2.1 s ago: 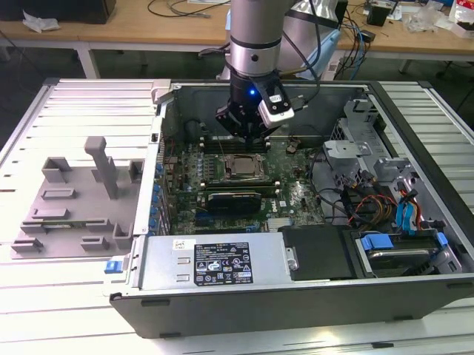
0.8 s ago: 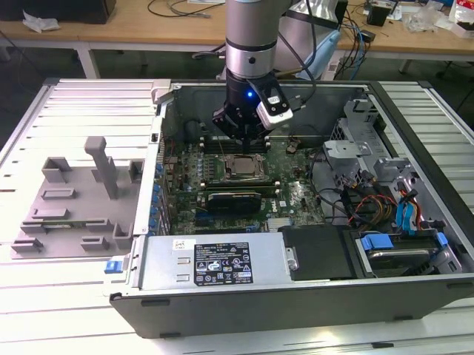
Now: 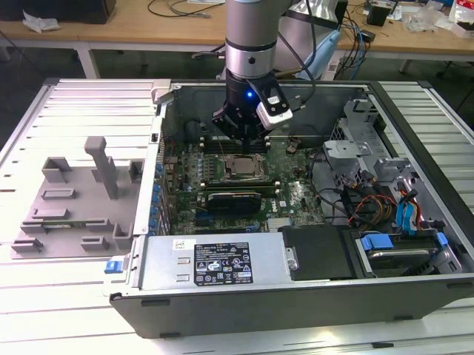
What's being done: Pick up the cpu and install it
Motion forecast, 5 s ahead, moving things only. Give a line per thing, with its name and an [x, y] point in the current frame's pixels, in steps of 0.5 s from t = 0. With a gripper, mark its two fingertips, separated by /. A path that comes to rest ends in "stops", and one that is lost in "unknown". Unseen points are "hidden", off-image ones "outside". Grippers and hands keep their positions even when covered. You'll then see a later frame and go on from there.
gripper: [246, 153]/[246, 153] [245, 153]/[245, 153] [244, 154]/[244, 154] [244, 154]/[244, 154] [241, 156]/[241, 156] [238, 159]/[238, 159] [235, 163]/[235, 163] [233, 165]/[233, 165] stops

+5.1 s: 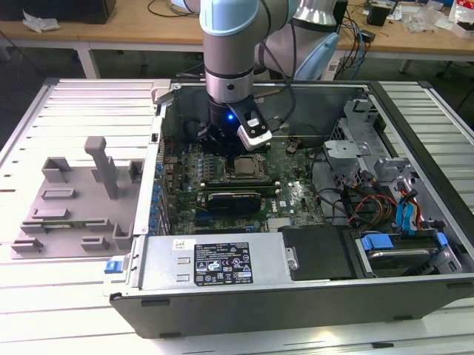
metal CPU socket load plate: [228, 163] [230, 162] [234, 162] [239, 164] [243, 166] stops
gripper: [231, 168]/[231, 168] [231, 169]/[231, 169] [231, 167]/[231, 167] [232, 164]/[232, 164] [246, 165]/[245, 165] [246, 159]/[246, 159] [247, 158]/[246, 158] [247, 158]/[246, 158] [247, 158]/[246, 158] [247, 154]/[247, 154] [247, 152]/[246, 152]

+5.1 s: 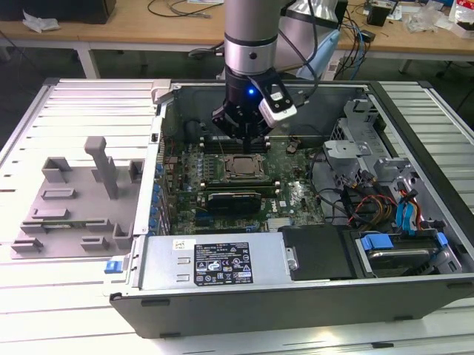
gripper: [246, 152]/[246, 152] [240, 152]/[240, 152] [237, 152]/[236, 152] [237, 149]/[237, 149] [237, 144]/[237, 144] [238, 141]/[237, 141] [238, 140]/[237, 140] [236, 140]/[236, 140] [223, 140]/[222, 140] [212, 143]/[212, 143] [212, 143]/[212, 143]

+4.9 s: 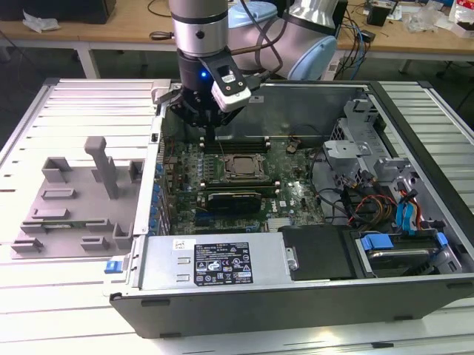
thin metal socket lever: [221, 146] [221, 146] [221, 146] [221, 146] [221, 146] [225, 146] [231, 146] [238, 148] stops
gripper: [212, 143]/[212, 143] [211, 143]/[210, 143] [210, 141]/[210, 141] [210, 138]/[210, 138] [210, 137]/[210, 137] [221, 137]/[221, 137] [228, 138]/[228, 138] [231, 139]/[230, 139] [231, 139]/[230, 139] [231, 139]/[231, 139] [235, 141]/[235, 141]

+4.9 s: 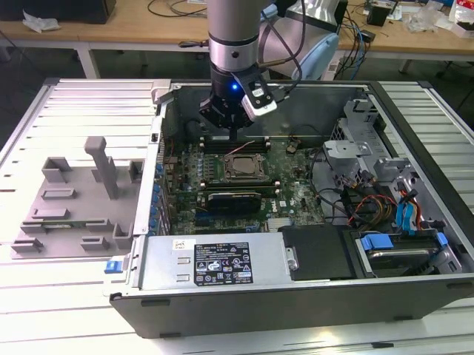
gripper: [234, 141]/[234, 141] [240, 144]/[240, 144] [242, 146]/[242, 146] [242, 147]/[242, 147] [243, 149]/[243, 149] [243, 149]/[243, 149] [245, 149]/[245, 149] [246, 148]/[245, 148] [246, 151]/[245, 151] stops

